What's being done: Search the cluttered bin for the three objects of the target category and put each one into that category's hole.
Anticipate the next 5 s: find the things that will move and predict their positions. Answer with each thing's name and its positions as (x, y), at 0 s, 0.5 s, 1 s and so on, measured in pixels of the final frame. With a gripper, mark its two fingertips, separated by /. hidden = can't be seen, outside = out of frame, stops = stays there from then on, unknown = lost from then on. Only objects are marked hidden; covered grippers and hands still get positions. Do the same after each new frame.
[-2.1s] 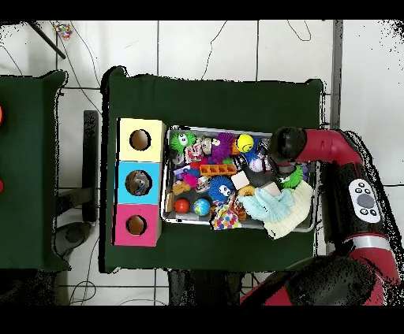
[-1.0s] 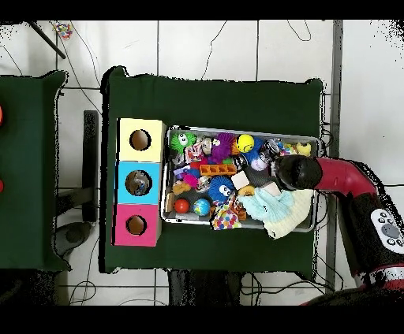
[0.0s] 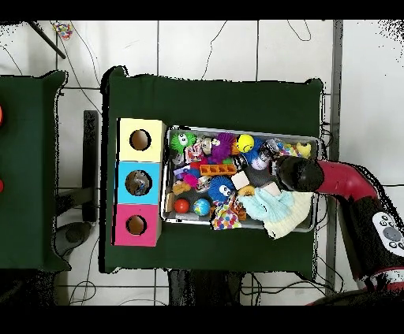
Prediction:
white baseball: (259, 162) (259, 163) (259, 166) (258, 168) stops
gripper: (272, 163)/(283, 162) (272, 164)/(283, 163) (271, 166)/(282, 165) (270, 171)/(281, 169) (265, 182)/(276, 180) (264, 190)/(275, 188) stops

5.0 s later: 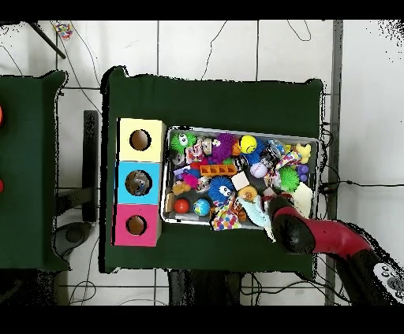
gripper: (264, 191)/(275, 189) (264, 193)/(275, 191) (267, 194)/(278, 192) (268, 193)/(277, 192) (272, 192)/(279, 191) (287, 189)/(287, 189) (285, 175)/(285, 175) (264, 159)/(264, 159) (257, 162)/(268, 161) (261, 169)/(273, 168) (271, 169)/(283, 169)

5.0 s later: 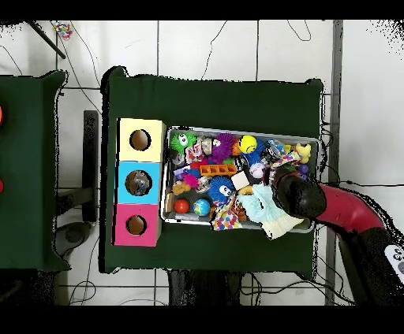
polka-dot cloth: (287, 160) (285, 163) (282, 168) (278, 170) (276, 171) hidden hidden hidden hidden hidden hidden
gripper: (270, 169)/(282, 170) (285, 162)/(296, 163) (295, 155)/(307, 156) (291, 148)/(303, 149) (280, 143)/(293, 142) (264, 140)/(277, 139) (257, 138)/(269, 136) (262, 138)/(274, 138) (263, 139)/(276, 138) (263, 138)/(276, 137) (268, 139)/(280, 140)

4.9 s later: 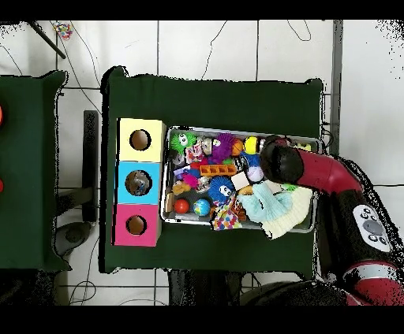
yellow smiley ball: (252, 146) (258, 145) (263, 145) stops
gripper: (266, 138)/(278, 138) (277, 145)/(288, 146) stops

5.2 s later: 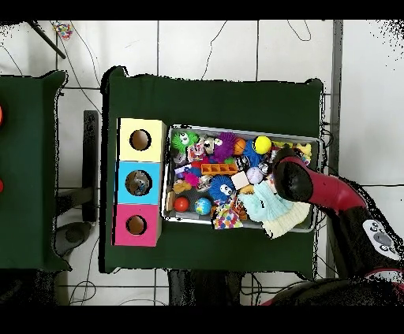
yellow smiley ball: (263, 145) (263, 145) (262, 145) (264, 145) (266, 146) (269, 147) (273, 149) stops
polka-dot cloth: (297, 159) (297, 159) (297, 159) (297, 161) (297, 166) (297, 171) (296, 173) (295, 171) stops
gripper: (277, 144)/(287, 144) (277, 144)/(287, 144) (277, 145)/(286, 145) (278, 148)/(284, 148) (279, 157)/(279, 157) (282, 170)/(282, 170) (282, 177)/(282, 177) (279, 177)/(279, 177) (273, 174)/(273, 174) (262, 168)/(262, 168) (251, 166)/(255, 166)

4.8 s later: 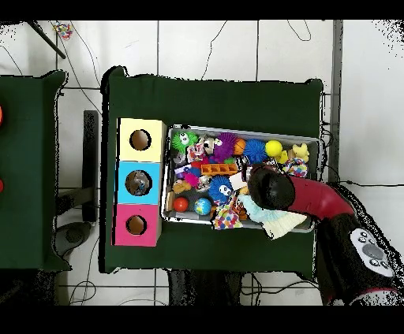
gripper: (256, 166)/(256, 166) (250, 166)/(262, 166) (257, 167)/(268, 167) (256, 168)/(267, 168) (256, 170)/(268, 170) (262, 169)/(275, 169) (266, 164)/(279, 164) (254, 159)/(267, 158) (255, 163)/(267, 163) (276, 166)/(288, 167) (275, 163)/(288, 163)

